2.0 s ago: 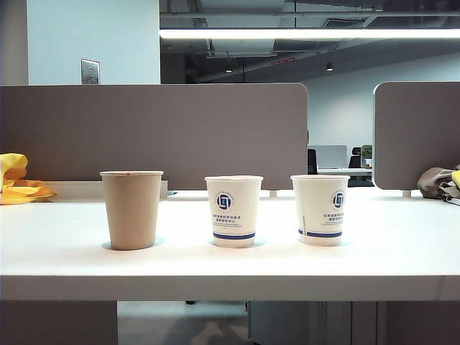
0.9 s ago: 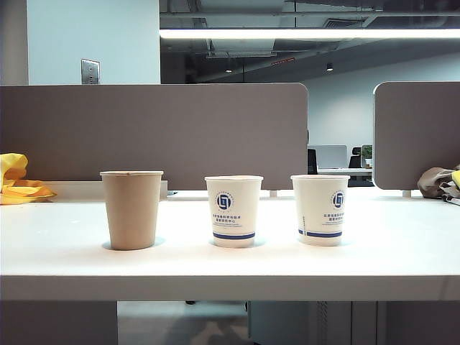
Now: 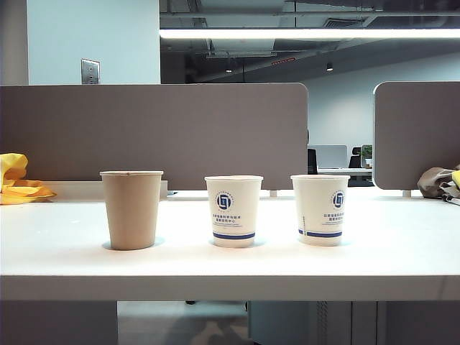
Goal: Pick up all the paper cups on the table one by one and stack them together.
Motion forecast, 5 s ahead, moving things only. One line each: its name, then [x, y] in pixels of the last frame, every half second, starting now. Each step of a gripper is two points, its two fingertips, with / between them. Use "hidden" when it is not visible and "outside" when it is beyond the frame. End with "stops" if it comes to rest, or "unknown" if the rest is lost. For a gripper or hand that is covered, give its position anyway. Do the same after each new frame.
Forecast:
robot's left gripper: outside outside outside outside [73, 46]/[98, 22] [93, 67]/[122, 45] [73, 132]/[106, 116] [77, 152]/[110, 136] [79, 183]/[112, 168] [84, 185]/[116, 170] [91, 191]/[117, 178]
robot's right gripper: outside outside outside [422, 5]/[439, 8] [362, 80]/[382, 84] [349, 105]/[371, 111] [347, 122]/[370, 127] [343, 145]/[366, 150] [336, 156]/[358, 160] [335, 175]/[357, 179] [339, 177]/[352, 179]

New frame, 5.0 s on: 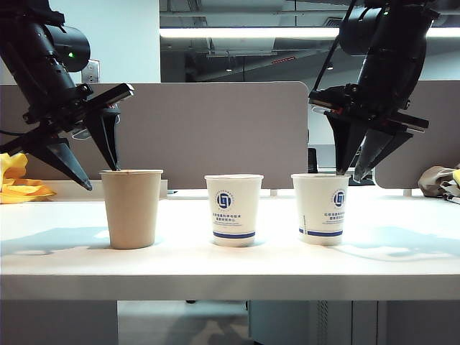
brown paper cup: [132, 209] [131, 209] [133, 203] [145, 177] [163, 104] [171, 95] [179, 91] [180, 91] [183, 86] [186, 88] [197, 103]
white paper cup with blue logo: [321, 209] [324, 207] [329, 206] [321, 197] [289, 128] [266, 115] [246, 119] [242, 137] [243, 158] [235, 188] [234, 193]
robot's left gripper: [91, 191]/[117, 178] [91, 201]/[115, 190] [105, 195]/[113, 190] [117, 172]/[117, 171] [138, 98]/[138, 98] [149, 90]/[149, 90] [158, 87]/[158, 87] [158, 87]/[158, 87] [161, 84]/[161, 84] [162, 84]/[162, 84] [175, 104]/[175, 103]
robot's right gripper: [338, 176]/[352, 179] [338, 190]/[352, 192] [346, 193]/[350, 194] [339, 174]/[339, 174] [312, 111]/[312, 111] [283, 97]/[283, 97] [267, 98]/[267, 98] [261, 124]/[261, 124] [261, 142]/[262, 143] [247, 135]/[272, 147] [249, 107]/[274, 118]

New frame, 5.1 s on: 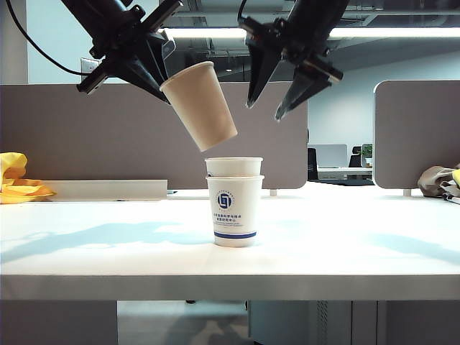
brown paper cup: [199, 106] [210, 120] [222, 95] [231, 100] [232, 114] [234, 127] [240, 148] [250, 176] [252, 184] stops
white paper cup with blue logo: [234, 193] [245, 193] [253, 194] stops
white paper cup with blue logo: [235, 211] [245, 211] [253, 212] stops
robot's left gripper: [174, 104]/[177, 102] [186, 113]/[189, 110] [201, 95]/[201, 95] [214, 90]/[214, 89] [210, 112]/[210, 112] [211, 125]/[211, 125] [219, 135]/[228, 129] [216, 139]/[236, 124] [212, 139]/[231, 125] [196, 146]/[216, 134] [177, 115]/[191, 107]
robot's right gripper: [249, 102]/[275, 113] [257, 75]/[282, 87] [258, 76]/[284, 88] [269, 69]/[294, 81] [279, 48]/[304, 60] [279, 48]/[305, 60] [282, 51]/[308, 63] [283, 51]/[308, 64] [286, 93]/[312, 105] [287, 109]/[313, 119] [289, 95]/[315, 105]

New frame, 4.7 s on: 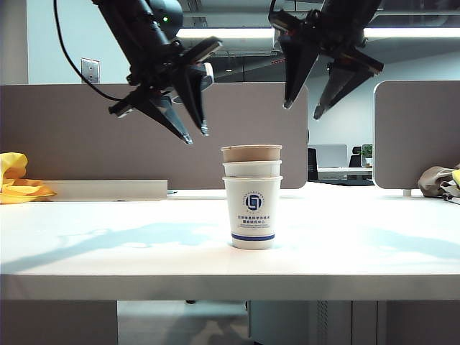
robot's left gripper: [191, 144]/[205, 135] [177, 98]/[191, 89] [171, 64]/[185, 56] [160, 7]/outside outside outside outside outside outside [23, 18]/[39, 10] outside/[15, 35]
robot's right gripper: [288, 105]/[314, 115] [288, 94]/[314, 104] [289, 50]/[314, 62] [291, 20]/[315, 33] outside outside outside outside outside [386, 29]/[412, 41] [393, 37]/[421, 47]

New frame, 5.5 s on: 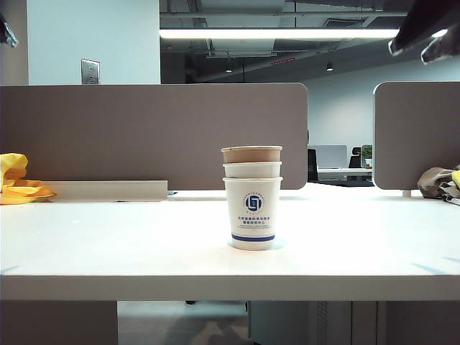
robot's left gripper: outside/[8, 37] [8, 71]/[26, 67] [10, 102]/[28, 98] [10, 130]/[27, 127] [10, 131]/[27, 127] [6, 124]/[24, 121] outside outside outside outside outside
robot's right gripper: [397, 47]/[426, 55] [397, 88]/[425, 94] [406, 116]/[435, 121] [405, 113]/[434, 118] [406, 124]/[435, 129] [410, 118]/[440, 124] [446, 54]/outside outside outside outside outside

